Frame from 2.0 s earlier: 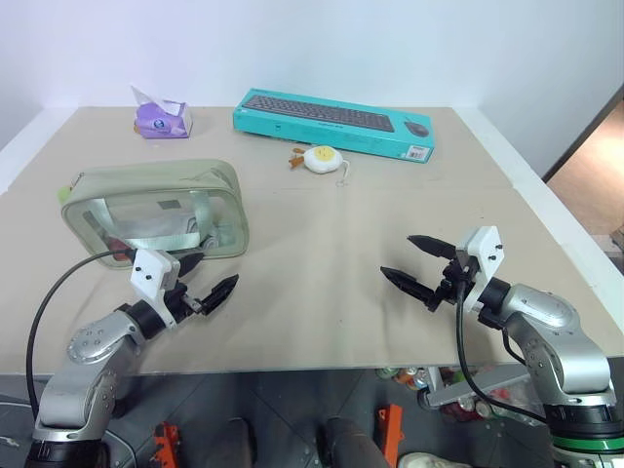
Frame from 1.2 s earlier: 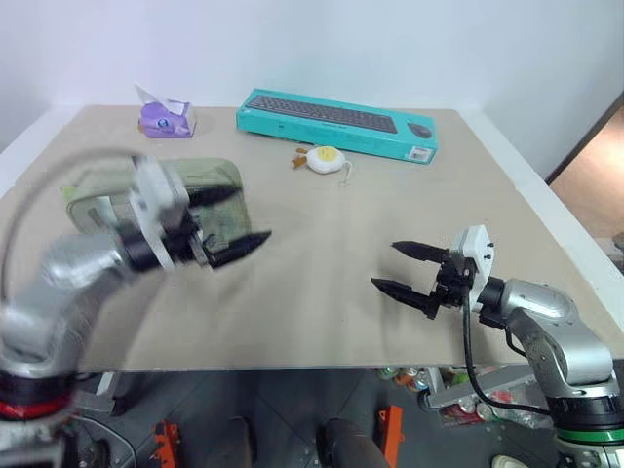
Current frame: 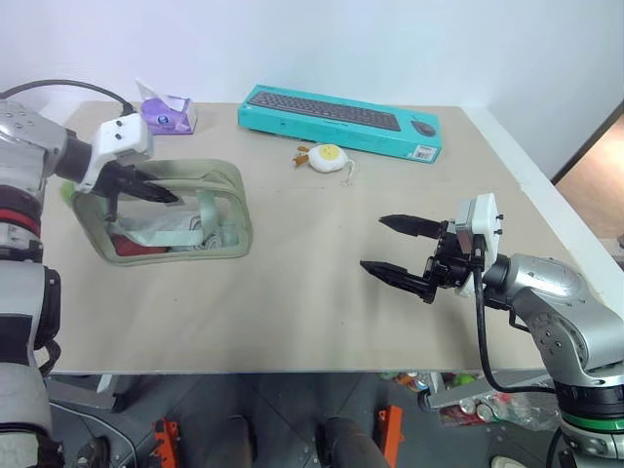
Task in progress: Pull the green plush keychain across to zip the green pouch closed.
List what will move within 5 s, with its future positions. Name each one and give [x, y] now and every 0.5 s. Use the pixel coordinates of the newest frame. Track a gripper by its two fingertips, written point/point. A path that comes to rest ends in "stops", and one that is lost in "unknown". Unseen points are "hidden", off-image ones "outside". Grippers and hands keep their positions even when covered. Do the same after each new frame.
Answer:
green pouch with clear window: [160, 211] [238, 212] [331, 214] [340, 225] [341, 227] [338, 225] [336, 226] [341, 225] stops
green plush keychain: [70, 194] [151, 191] [248, 188] [256, 194] [255, 199] [252, 197] [250, 198] [254, 198] [257, 197] [259, 197] [272, 161]
left gripper: [163, 179]/[179, 200] [240, 182]/[254, 200] [331, 183]/[342, 200] [348, 193]/[356, 219] [333, 189]/[343, 221] [280, 170]/[297, 200] [199, 157]/[233, 176] [210, 190]/[233, 206] [236, 186]/[249, 199] [263, 192]/[266, 200] [271, 149]/[273, 153]
right gripper: [378, 219]/[359, 262] [397, 212]/[375, 254] [421, 204]/[394, 243] [423, 205]/[394, 243] [421, 206]/[395, 239] [416, 208]/[397, 230] [409, 214]/[401, 221] [413, 209]/[407, 216] [415, 213]/[408, 221] [417, 219]/[410, 227] [419, 221]/[412, 229]

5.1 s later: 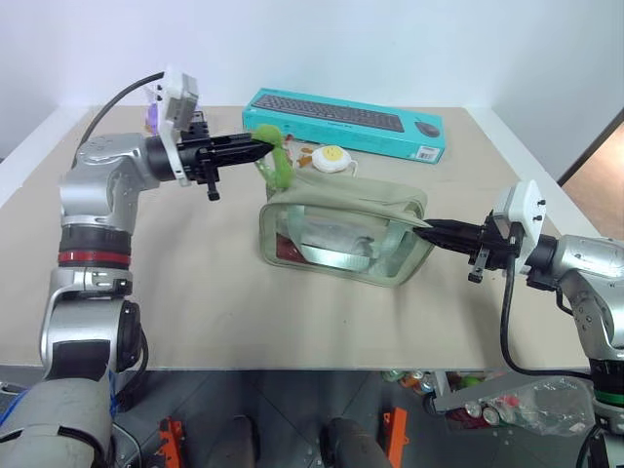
green plush keychain: [274, 156] [323, 171] [320, 181] [315, 179] [315, 176] [322, 172] [320, 185] [324, 188] [327, 188] [325, 183] [330, 164]
left gripper: [272, 143]/[274, 147] [324, 160]/[327, 167] [315, 170]/[324, 201] [275, 161]/[286, 201] [266, 199]/[280, 218] [279, 206]/[284, 210] [281, 222]/[284, 225] stops
right gripper: [419, 221]/[412, 229] [420, 219]/[413, 226] [420, 219]/[412, 227] [418, 219]/[410, 227] [419, 219]/[410, 229] [435, 199]/[419, 226] [395, 130]/[371, 173] [330, 144]/[314, 184] [321, 169]/[312, 205] [320, 180]/[314, 189] [329, 159]/[323, 168]

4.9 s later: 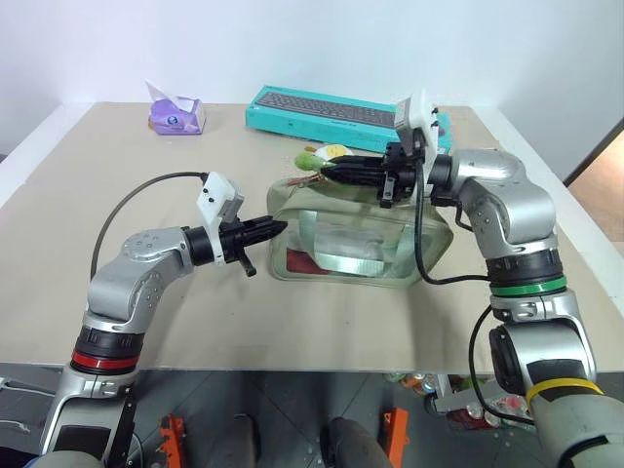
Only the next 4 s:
green pouch with clear window: [357, 232] [357, 232] [357, 232] [356, 228] [355, 223] [358, 218] [353, 221] stops
green plush keychain: [328, 166] [343, 151] [356, 146] [398, 143] [447, 139] [495, 142] [453, 231] [431, 263] [436, 261]
left gripper: [285, 221]/[288, 224] [286, 216]/[290, 219] [284, 217]/[287, 220] [283, 216]/[286, 219] [282, 214]/[286, 217] [285, 213]/[289, 215] [280, 207]/[284, 210] [280, 207]/[284, 209] [272, 207]/[289, 217]
right gripper: [326, 162]/[320, 171] [353, 140]/[346, 150] [371, 134]/[362, 142] [413, 131]/[404, 139] [464, 128]/[453, 136] [513, 135]/[502, 140] [460, 219]/[453, 223] [436, 250]/[430, 255] [448, 229]/[429, 241]

